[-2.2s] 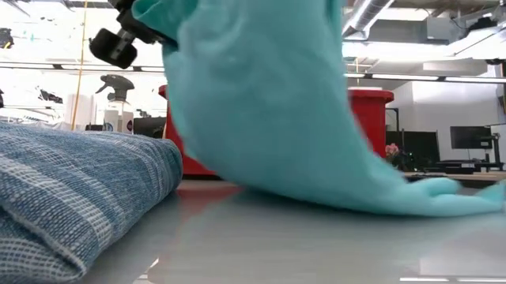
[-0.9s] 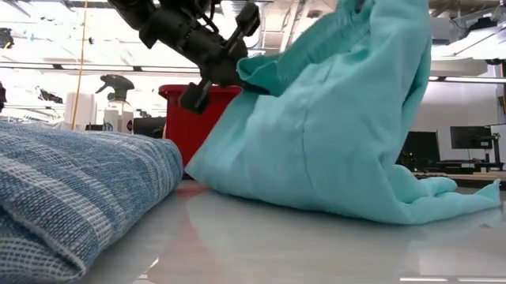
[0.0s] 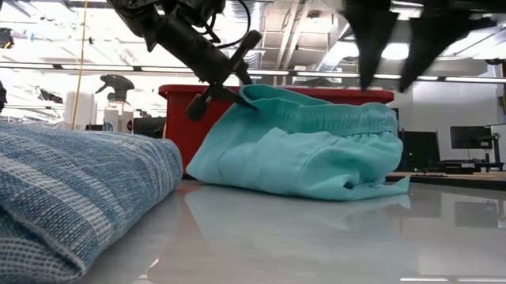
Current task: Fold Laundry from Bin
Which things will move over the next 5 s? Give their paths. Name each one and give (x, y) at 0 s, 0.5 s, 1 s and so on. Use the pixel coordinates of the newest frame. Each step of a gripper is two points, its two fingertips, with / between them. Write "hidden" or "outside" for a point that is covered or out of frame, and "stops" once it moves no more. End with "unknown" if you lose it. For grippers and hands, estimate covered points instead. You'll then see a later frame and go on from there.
teal shorts: (304, 148) (296, 148) (294, 151) (299, 155) (302, 160) (303, 160) (303, 162) (304, 166) stops
left gripper: (258, 110)/(259, 99) (255, 113)/(256, 99) (255, 114)/(258, 98) (256, 109)/(271, 85) (251, 109)/(263, 83) (241, 77)/(257, 52) (215, 13)/(230, 0) (221, 47)/(226, 24) (222, 91)/(237, 64) (221, 101)/(236, 75) (221, 111)/(238, 89)
right gripper: (364, 91)/(401, 92) (318, 107)/(340, 106) (304, 155)/(320, 155) (319, 154)/(336, 153) (318, 141)/(334, 140) (322, 104)/(336, 102) (310, 113)/(317, 113) (336, 122)/(343, 120) (360, 93)/(383, 100) (371, 117)/(417, 140) (340, 146)/(387, 172)

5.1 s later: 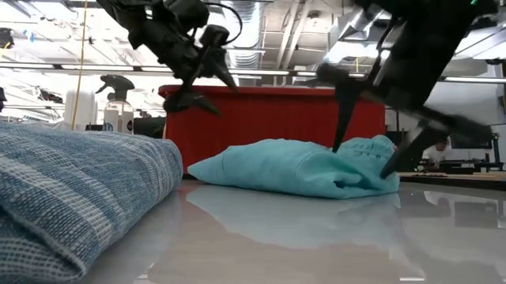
teal shorts: (300, 168) (300, 168) (300, 168) (300, 167) (297, 168) (297, 169) (304, 168) (313, 167) (312, 169) (312, 169) (301, 167)
left gripper: (221, 114)/(238, 92) (227, 119)/(244, 95) (224, 121)/(243, 99) (224, 121)/(243, 99) (222, 130)/(240, 109) (220, 170)/(240, 154) (224, 160)/(250, 142) (225, 143)/(255, 123) (211, 150)/(239, 135) (204, 165)/(230, 154) (207, 165)/(226, 158)
right gripper: (334, 152)/(381, 178) (342, 134)/(389, 161) (335, 151)/(380, 179) (334, 162)/(380, 185) (339, 173)/(383, 194) (345, 168)/(386, 195) (365, 166)/(408, 198) (388, 164)/(432, 200) (391, 159)/(436, 200) (391, 159)/(436, 200) (376, 166)/(408, 194)

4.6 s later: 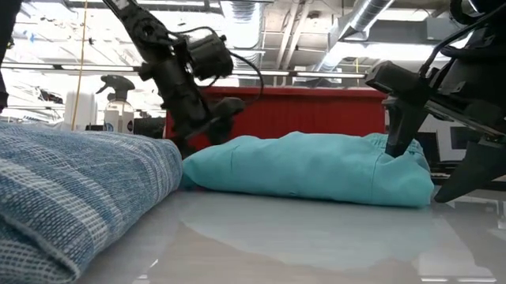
teal shorts: (312, 169) (298, 167) (284, 165) (261, 134) (233, 83) (186, 70) (133, 66) (89, 63) (78, 60) (66, 57) (57, 55)
left gripper: (202, 167)/(228, 158) (208, 165)/(226, 158) (213, 163)/(224, 159) (205, 134)/(212, 131) (187, 88)/(193, 85) outside outside outside outside outside outside
right gripper: (391, 159)/(436, 200) (372, 167)/(401, 192) (354, 175)/(367, 185) (322, 131)/(329, 135) (282, 53)/(288, 57) outside outside outside outside outside outside

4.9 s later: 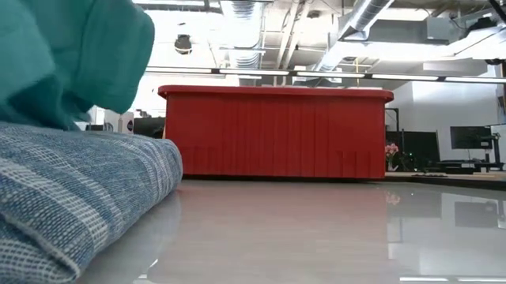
teal shorts: (55, 51) (63, 69) (63, 70) (62, 72) (62, 73) (62, 73) (62, 73) (59, 83) (49, 62) (51, 67) (50, 71)
right gripper: outside (87, 25)/(92, 28) (100, 17)/(122, 29) (113, 8)/(152, 30) (126, 0)/(181, 32) outside outside (76, 76)/(84, 82) outside outside outside

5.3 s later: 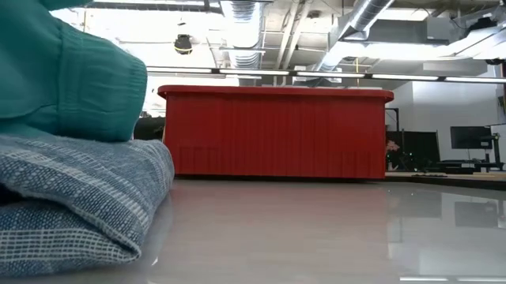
teal shorts: (47, 71) (75, 71) (85, 76) (95, 80) (95, 88) (93, 100) (93, 106) (95, 102) (98, 75) (76, 72) (43, 67)
folded blue plaid garment: (69, 201) (75, 191) (87, 189) (99, 188) (99, 189) (99, 192) (99, 192) (99, 191) (99, 188) (98, 189) (96, 193)

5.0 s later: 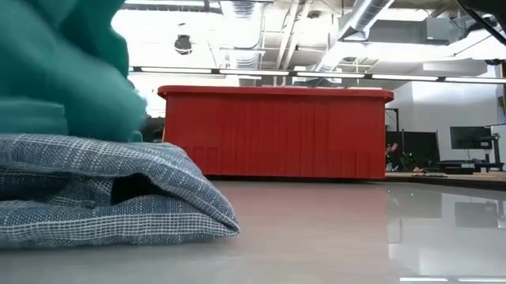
teal shorts: (43, 67) (48, 69) (58, 77) (49, 91) (49, 91) (49, 91) (49, 91) (49, 91) (47, 99) (46, 92) (59, 82)
right gripper: outside outside outside outside (79, 35)/(131, 66) (96, 83)/(141, 114) (94, 91)/(136, 121) (92, 77)/(130, 110) (96, 112)/(126, 138) (100, 112)/(109, 118) (119, 93)/(126, 98)

